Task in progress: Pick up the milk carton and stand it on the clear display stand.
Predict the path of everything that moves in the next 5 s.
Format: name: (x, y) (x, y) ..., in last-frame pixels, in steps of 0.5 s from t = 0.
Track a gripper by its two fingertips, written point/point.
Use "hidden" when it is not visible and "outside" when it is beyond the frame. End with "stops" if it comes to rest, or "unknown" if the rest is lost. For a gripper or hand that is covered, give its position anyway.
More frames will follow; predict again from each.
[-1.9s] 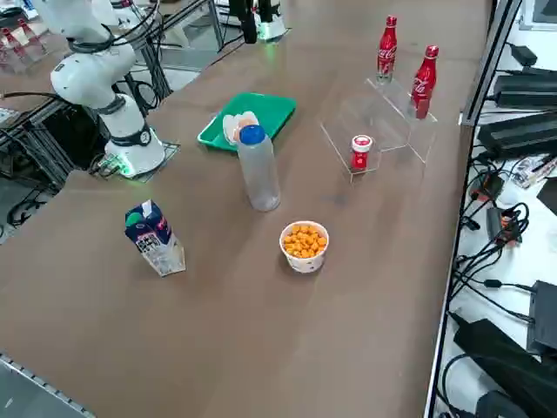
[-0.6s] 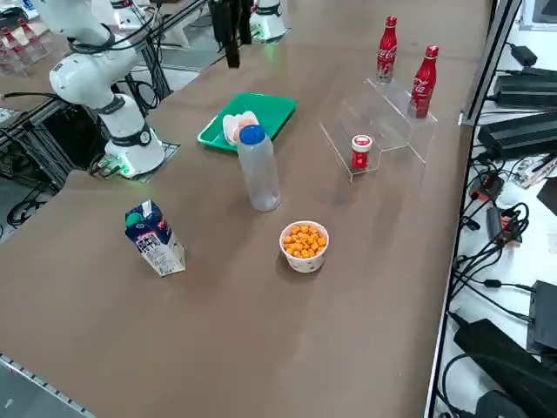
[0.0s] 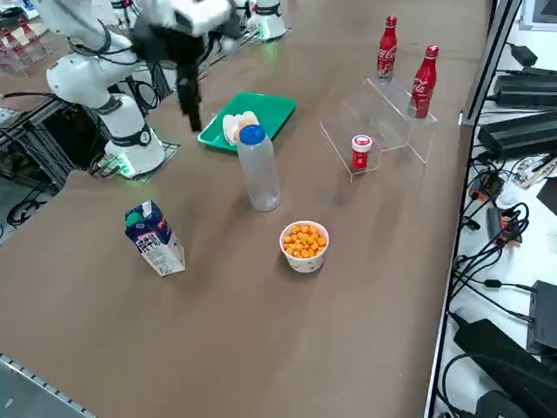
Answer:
blue and white milk carton: (156, 239) (156, 239) (156, 239) (156, 239) (156, 239) (156, 239) (156, 239) (157, 237) (162, 225) (181, 185) (200, 144)
gripper: (197, 131)/(197, 102) (168, 175)/(167, 147) (150, 206)/(151, 178) (141, 221)/(144, 192) (145, 231)/(147, 203) (147, 237)/(149, 209) (148, 239)/(149, 214) (150, 236)/(150, 220) (151, 227)/(151, 212) (161, 192)/(160, 178) (184, 136)/(182, 123)

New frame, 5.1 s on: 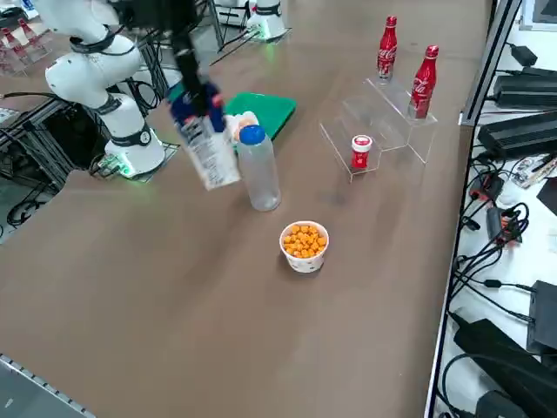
blue and white milk carton: (205, 134) (256, 100) (294, 75) (321, 58) (341, 62) (356, 72) (362, 77) (368, 82) (370, 87) (371, 92) (374, 92)
gripper: (198, 119)/(196, 108) (261, 76)/(257, 67) (301, 51)/(299, 43) (324, 38)/(323, 30) (344, 46)/(342, 37) (363, 58)/(359, 50) (373, 65)/(368, 57) (376, 68)/(371, 60) (376, 73)/(371, 65) (378, 80)/(373, 71) (382, 80)/(373, 68)

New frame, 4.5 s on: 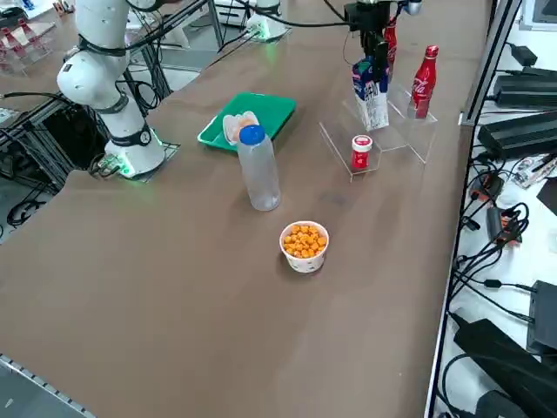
gripper: (378, 80)/(373, 71) (382, 80)/(373, 68) (387, 75)/(377, 62) (394, 66)/(383, 53) (384, 56)/(377, 43) (355, 36)/(356, 22) (316, 41)/(324, 25) (286, 57)/(299, 40) (256, 67)/(274, 48) (242, 67)/(265, 46) (240, 65)/(264, 43)

